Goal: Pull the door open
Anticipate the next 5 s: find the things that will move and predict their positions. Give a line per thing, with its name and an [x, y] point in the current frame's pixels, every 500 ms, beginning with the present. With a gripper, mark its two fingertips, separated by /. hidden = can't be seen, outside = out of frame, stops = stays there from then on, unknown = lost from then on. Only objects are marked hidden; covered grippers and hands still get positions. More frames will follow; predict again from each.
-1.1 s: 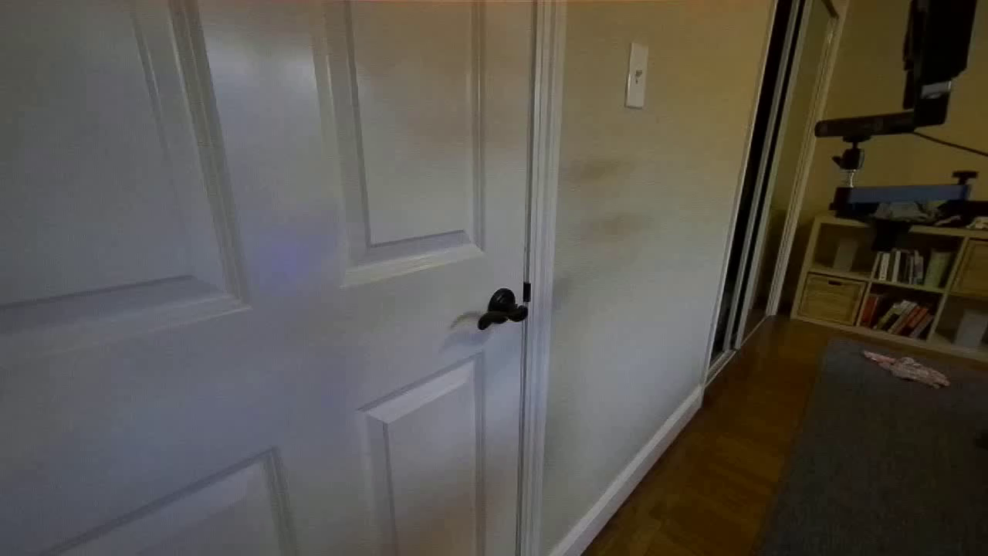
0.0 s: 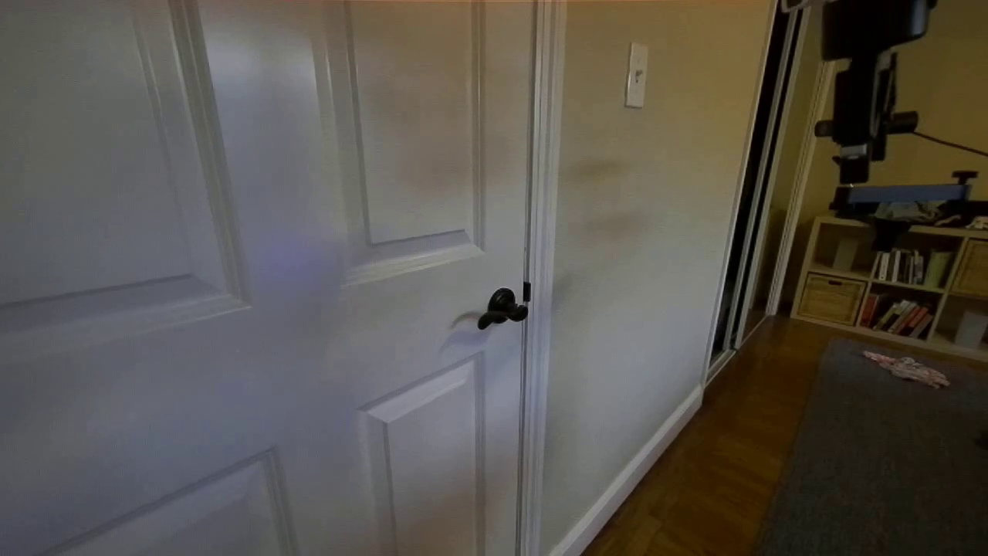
gripper: [867, 162]/[852, 181] [786, 195]/[744, 207] [782, 196]/[739, 206] [716, 275]/[650, 276] [695, 295]/[626, 294] [669, 318]/[600, 311] [612, 334]/[552, 314] [575, 335]/[528, 306] [544, 326]/[503, 297] [525, 329]/[494, 304] [505, 316]/[484, 294]

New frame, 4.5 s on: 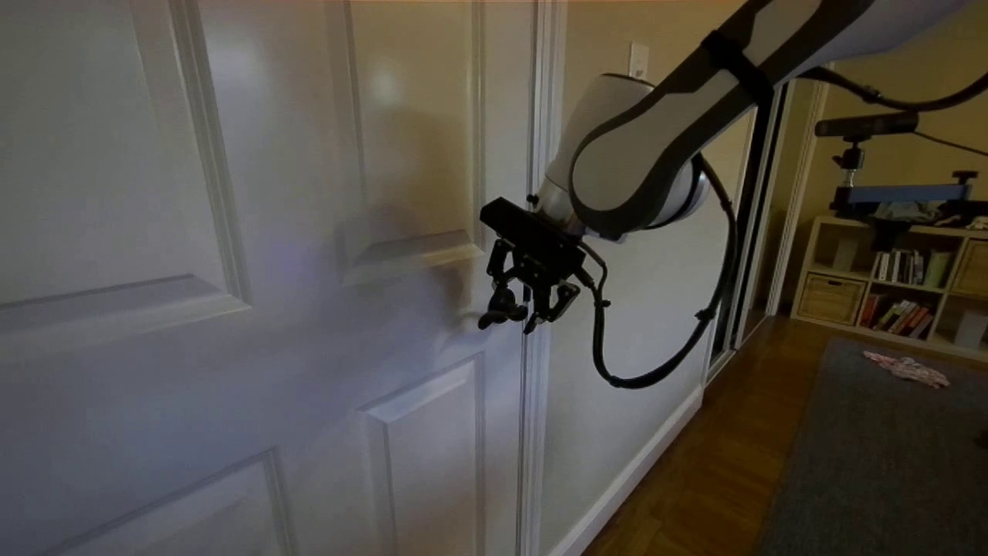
white panelled door: [264, 275] [264, 275] [264, 275] [264, 275] [264, 275] [267, 275] [272, 275] [286, 275] [307, 275] [322, 275] [330, 275]
gripper: [527, 330]/[495, 304] [505, 317]/[484, 295] [505, 333]/[485, 310] [493, 325]/[484, 315] [493, 334]/[483, 324] [497, 354]/[487, 345] [505, 359]/[494, 352] [529, 369]/[517, 361] [537, 379]/[533, 376] [569, 342]/[528, 319] [734, 266]/[644, 239]

